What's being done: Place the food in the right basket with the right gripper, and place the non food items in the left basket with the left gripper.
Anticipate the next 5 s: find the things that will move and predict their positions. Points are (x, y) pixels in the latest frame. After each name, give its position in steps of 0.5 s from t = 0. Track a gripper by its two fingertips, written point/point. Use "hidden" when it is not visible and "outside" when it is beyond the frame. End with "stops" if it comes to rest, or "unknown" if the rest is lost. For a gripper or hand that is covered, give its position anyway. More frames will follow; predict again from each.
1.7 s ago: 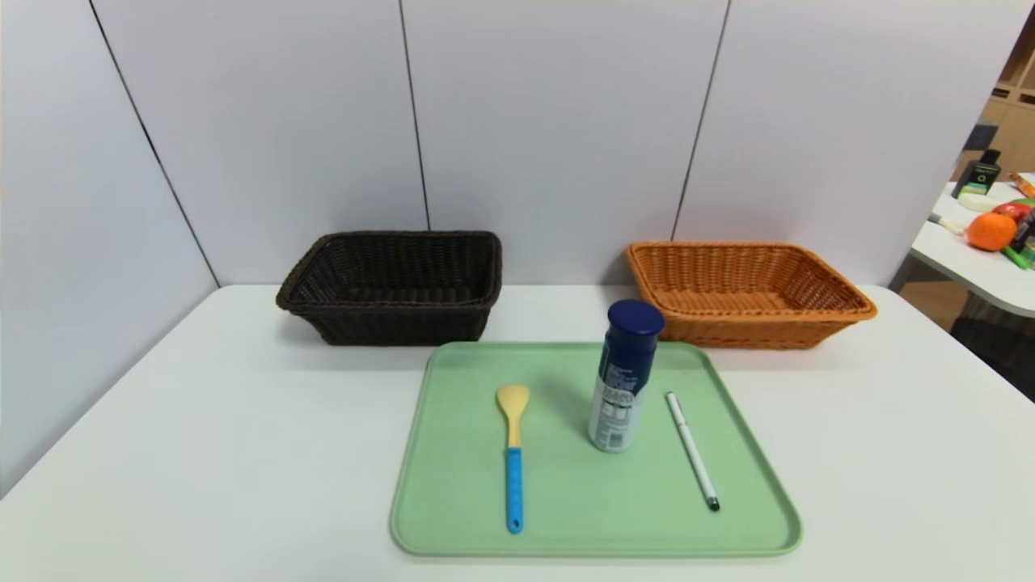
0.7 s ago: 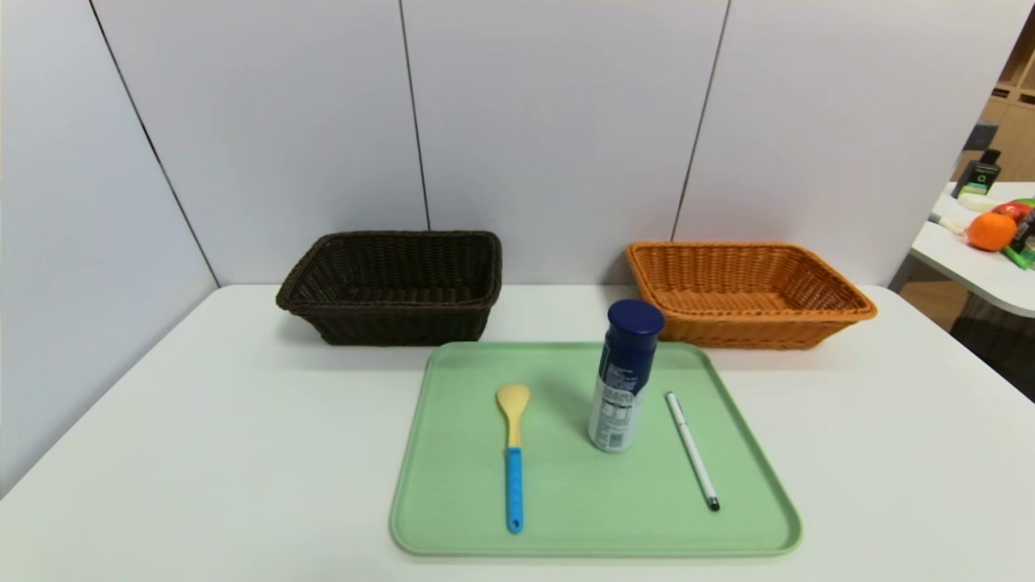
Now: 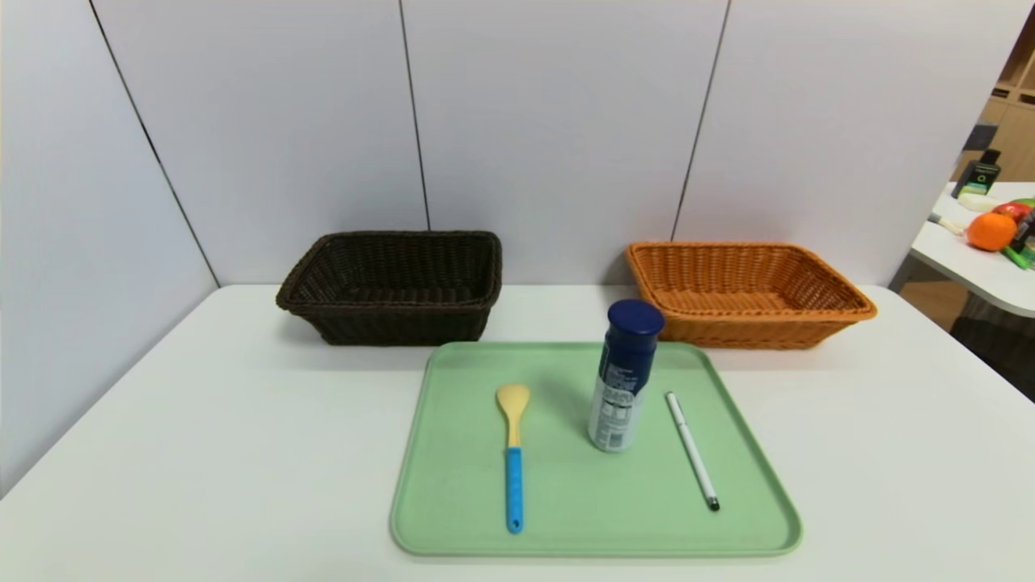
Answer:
robot's left gripper: outside outside (34, 447)/(141, 464) (126, 385)/(209, 403) (206, 386)/(272, 415) (323, 383)/(386, 420) (413, 385)/(498, 406) (449, 412)/(539, 420) (456, 416)/(542, 424) (456, 431)/(540, 440) (455, 435)/(539, 440)
robot's right gripper: outside outside outside (953, 452)/outside (917, 444)/(1009, 431) (893, 444)/(977, 432) (887, 441)/(971, 430) (887, 446)/(972, 435) (887, 455)/(972, 445) stops

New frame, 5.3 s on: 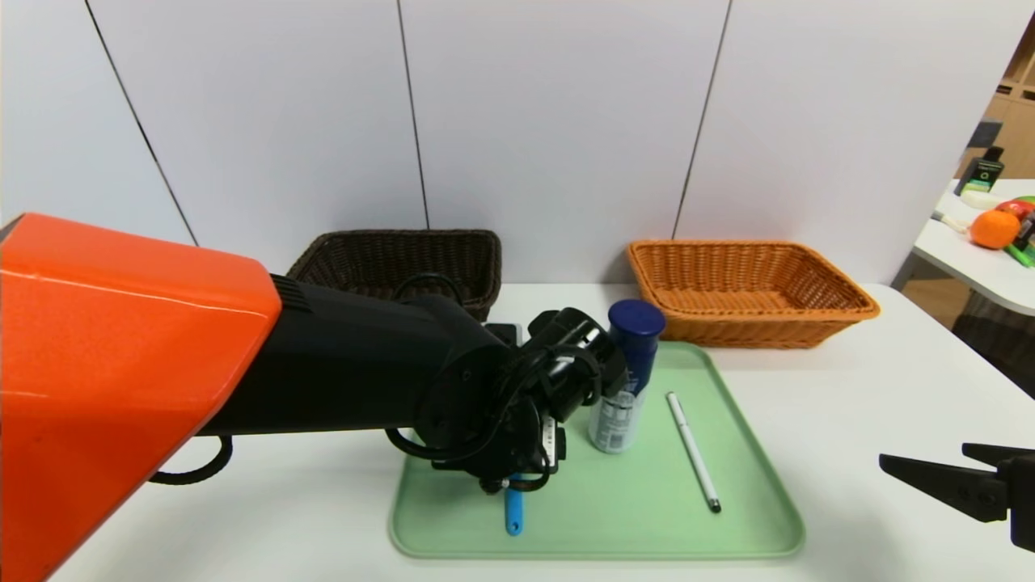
yellow spoon with blue handle: (513, 451) (513, 451) (513, 451) (513, 451) (508, 451) (492, 431) (462, 376) (419, 304) (377, 233) (393, 244) (409, 256)
robot's left gripper: (456, 439)/(541, 443) (463, 448)/(550, 449) (462, 449)/(548, 451) (462, 450)/(547, 453) (484, 449)/(523, 450) (498, 440)/(506, 440) (442, 342)/(450, 342) (378, 248)/(384, 251) (354, 244)/(356, 249) (355, 245)/(356, 251) (399, 259)/(400, 264)
robot's right gripper: (887, 454)/(973, 445) (888, 455)/(973, 446) (889, 459)/(974, 449) (890, 460)/(975, 451) (892, 460)/(977, 450) (894, 461)/(980, 451) (901, 468)/(988, 458) (903, 474)/(989, 463) (903, 477)/(990, 465) (907, 490)/(995, 478) (909, 490)/(997, 478)

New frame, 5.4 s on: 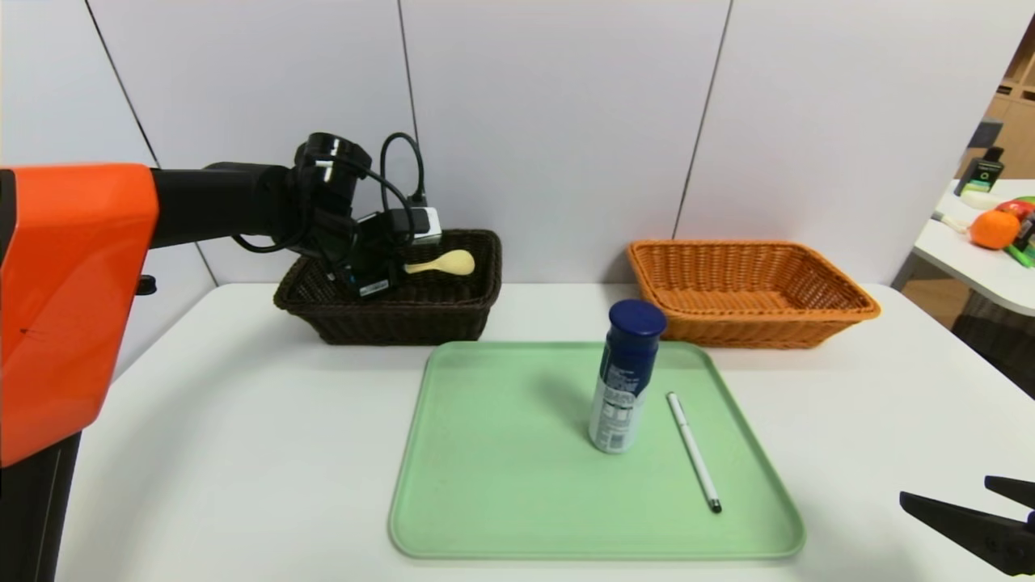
robot's left gripper: (407, 269)/(408, 274) (406, 256)/(411, 280) (393, 221)/(412, 265) (372, 207)/(425, 232) (327, 296)/(399, 307) (332, 412)/(407, 466) (337, 441)/(404, 532) (343, 439)/(409, 531) (351, 434)/(417, 522) stops
robot's right gripper: (908, 491)/(996, 479) (910, 496)/(998, 483) (911, 497)/(1000, 484) (916, 501)/(1004, 487) (914, 507)/(998, 486) (886, 490)/(954, 450) (795, 448)/(851, 395) (692, 411)/(745, 361) (631, 393)/(685, 346) (593, 382)/(649, 339) (590, 363)/(649, 325)

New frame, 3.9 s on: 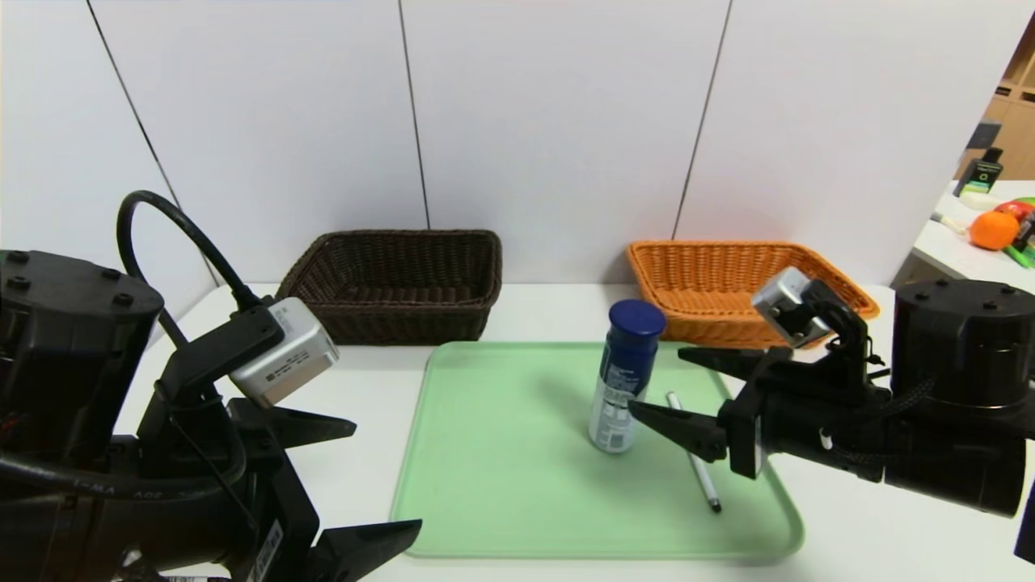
blue and white bottle: (623, 375) (623, 375) (623, 375) (624, 374) (628, 369) (635, 319) (650, 244) (720, 191) (758, 200) (763, 213) (758, 231)
robot's right gripper: (638, 394)/(691, 347) (596, 384)/(652, 340) (590, 363)/(650, 325) (596, 359)/(643, 329) (607, 347)/(633, 332) (619, 296)/(647, 286) (636, 212)/(666, 205) (712, 159)/(743, 156) (751, 172)/(782, 170) (760, 182)/(790, 180) (746, 216)/(774, 214)

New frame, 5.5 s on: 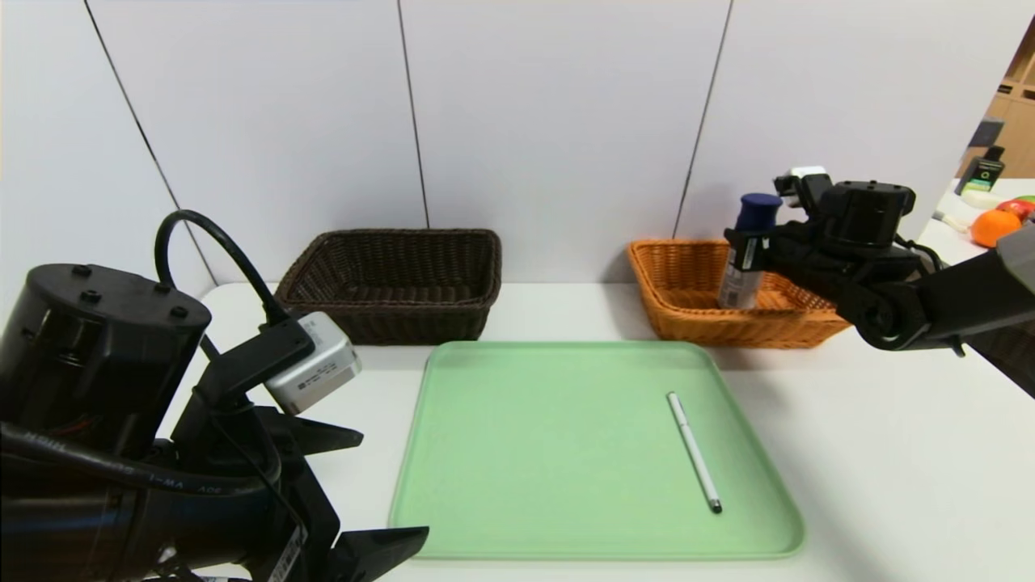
robot's left gripper: (358, 443)/(424, 528) (359, 442)/(425, 527) (358, 443)/(424, 529) (354, 445)/(420, 531) (340, 454)/(406, 543) (385, 421)/(453, 501) (486, 379)/(565, 438) (552, 383)/(636, 428) (581, 378)/(668, 414) (598, 379)/(691, 408) (606, 398)/(701, 423)
robot's right gripper: (740, 228)/(767, 226) (743, 222)/(771, 220) (737, 221)/(789, 218) (765, 217)/(832, 213) (846, 217)/(934, 216) (930, 242)/outside (938, 330)/outside (929, 424)/(1014, 410) (920, 448)/(1003, 429) (922, 450)/(1005, 430) (925, 458)/(1009, 438)

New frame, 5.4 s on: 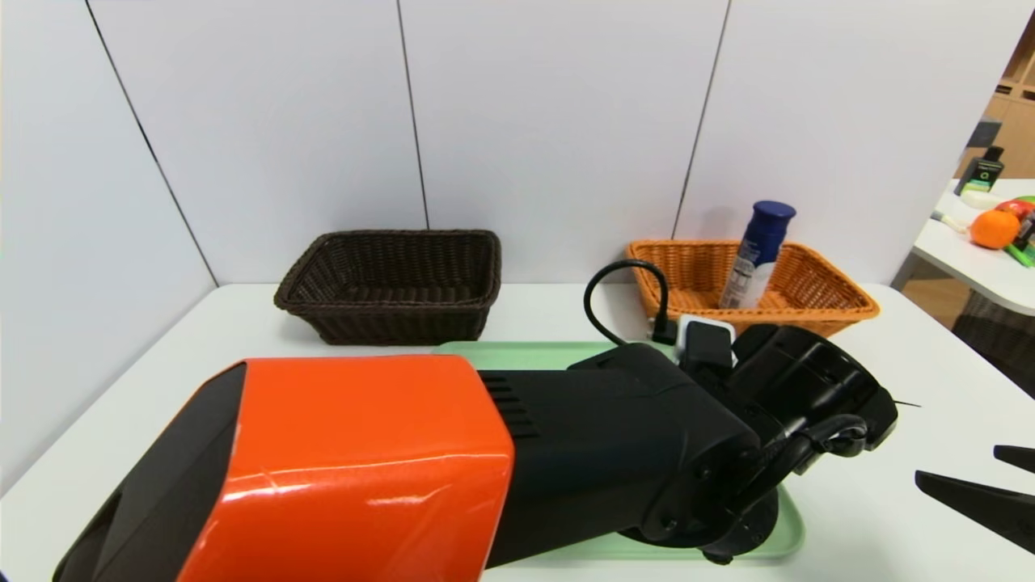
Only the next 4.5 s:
robot's right gripper: (928, 470)/(1011, 448) (930, 485)/(1014, 462) (933, 490)/(1016, 466) (933, 489)/(1016, 465) (934, 484)/(1019, 462) stops

